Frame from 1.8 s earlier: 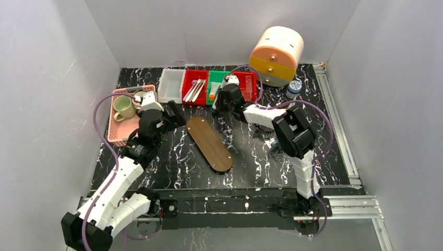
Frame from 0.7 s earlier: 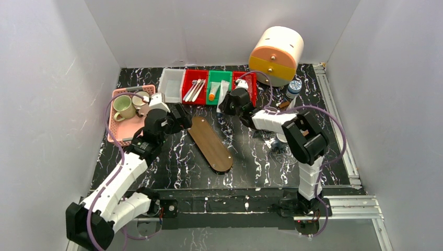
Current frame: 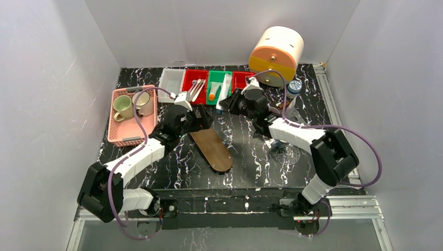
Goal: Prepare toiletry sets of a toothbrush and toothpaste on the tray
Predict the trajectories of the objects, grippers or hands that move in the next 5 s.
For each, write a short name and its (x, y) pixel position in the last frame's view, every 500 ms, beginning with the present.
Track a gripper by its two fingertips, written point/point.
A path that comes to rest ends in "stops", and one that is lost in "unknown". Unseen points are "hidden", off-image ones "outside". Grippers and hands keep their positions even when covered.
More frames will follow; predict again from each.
white toothpaste tube with blue cap: (224, 93) (222, 94) (221, 99) (221, 105) (222, 104) (231, 110) (236, 116) (238, 120) (240, 119) (241, 114) (262, 113)
robot's left gripper: (197, 121)/(213, 118) (207, 117)/(221, 117) (217, 116)/(222, 117) (215, 122)/(219, 123) (218, 121)/(222, 123) (223, 127)/(226, 130) (226, 131)/(228, 135) (228, 134)/(230, 138) (226, 133)/(228, 137) (203, 116)/(217, 126) (163, 112)/(186, 113)
robot's right gripper: (220, 102)/(223, 103) (218, 106)/(220, 107) (217, 110)/(220, 110) (219, 107)/(228, 107) (243, 102)/(251, 100) (246, 108)/(251, 101) (248, 113)/(250, 103) (249, 115)/(249, 109) (250, 114)/(250, 114) (254, 108)/(254, 108) (269, 112)/(269, 112)

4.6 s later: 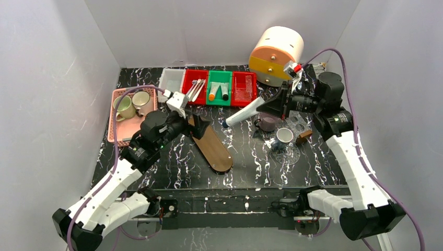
white toothpaste tube with blue cap: (244, 112) (268, 113) (292, 113) (300, 116) (304, 119) (306, 119) (305, 119) stops
robot's left gripper: (192, 112)/(210, 121) (156, 112)/(180, 112) (144, 117)/(169, 114) stops
robot's right gripper: (257, 107)/(257, 107) (274, 113)/(274, 113) (298, 110)/(298, 110) (309, 113)/(309, 113) (310, 115)/(310, 115) (312, 113)/(312, 113) (312, 111)/(312, 111) (310, 115)/(310, 115) stops

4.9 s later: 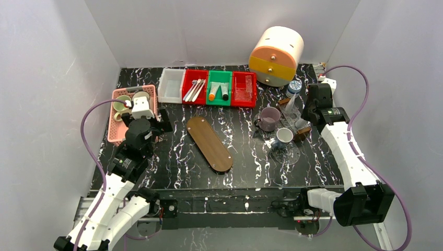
robot's left gripper: (142, 118)/(166, 114) (143, 117)/(166, 114) (142, 117)/(166, 114) (142, 118)/(166, 114) (143, 118)/(166, 114) (143, 118)/(166, 114) (144, 117)/(167, 114) (151, 119)/(174, 116) (159, 113)/(181, 111) (175, 104)/(190, 104) (188, 99)/(195, 100)
robot's right gripper: (309, 115)/(309, 115) (310, 117)/(310, 117) (311, 115)/(311, 115) (309, 118)/(309, 118) (308, 119)/(308, 119) (304, 120)/(309, 122) (301, 111)/(315, 116) (302, 105)/(322, 110) (302, 113)/(323, 116) (303, 117)/(325, 120) (306, 118)/(328, 121)

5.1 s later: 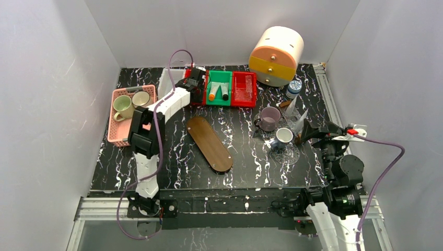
white toothbrush: hidden hidden hidden hidden hidden hidden (197, 83) (210, 84) (225, 87) (233, 93) (236, 94)
robot's left gripper: (191, 99)/(196, 100) (192, 96)/(197, 97) (194, 100)/(198, 101) (196, 99)/(198, 100) (194, 102)/(197, 102) (191, 103)/(194, 102) (194, 102)/(197, 102) (204, 100)/(207, 100) (219, 108)/(222, 108) (228, 114)/(231, 115) (229, 114)/(231, 115)
robot's right gripper: (306, 118)/(328, 121) (306, 118)/(328, 121) (306, 118)/(328, 121) (306, 118)/(328, 121) (305, 118)/(327, 121) (302, 118)/(324, 121) (297, 110)/(320, 110) (282, 104)/(302, 103) (262, 97)/(278, 96) (238, 96)/(251, 95) (237, 90)/(245, 90)

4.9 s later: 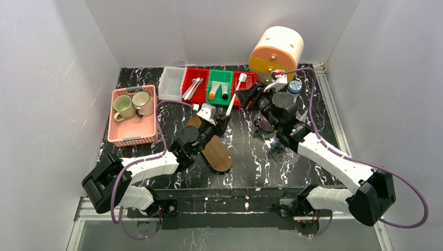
white toothbrush: (235, 94) (237, 96) (237, 96) (252, 89) (268, 94) (277, 99) (274, 104) (271, 106) stops
robot's left gripper: (229, 114)/(231, 115) (230, 114)/(232, 116) (230, 115)/(233, 116) (216, 113)/(232, 119) (192, 103)/(214, 102) (175, 113)/(197, 110) (169, 115)/(191, 114) (169, 115)/(191, 114) (171, 118)/(193, 116) (178, 104)/(196, 104) (187, 94)/(196, 95)
robot's right gripper: (236, 91)/(245, 91) (236, 88)/(241, 89) (237, 89)/(237, 89) (251, 81)/(251, 81) (272, 86)/(272, 86) (278, 90)/(278, 90) (274, 99)/(274, 99) (272, 104)/(274, 104) (271, 102)/(279, 101) (276, 102)/(290, 101) (274, 105)/(293, 103)

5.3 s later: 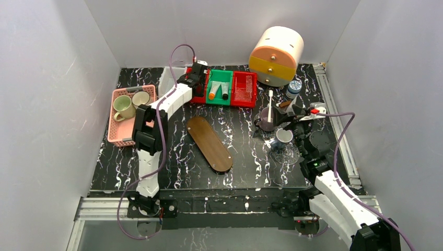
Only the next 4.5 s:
gray toothbrush: hidden hidden hidden hidden hidden (197, 81) (222, 93) (239, 99) (247, 106) (250, 108)
robot's left gripper: (191, 92)/(196, 93) (191, 94)/(195, 94) (194, 95)/(196, 96) (193, 91)/(195, 91) (191, 88)/(193, 88) (196, 96)/(198, 96) (219, 110)/(221, 110) (233, 115)/(234, 116) (240, 120)/(242, 121) (242, 122)/(243, 123)
robot's right gripper: (274, 105)/(293, 104) (274, 106)/(293, 104) (274, 106)/(293, 104) (273, 106)/(292, 105) (270, 105)/(289, 103) (257, 108)/(272, 106) (243, 109)/(254, 107) (243, 103)/(251, 102) (244, 102)/(247, 101) (246, 102)/(246, 102)

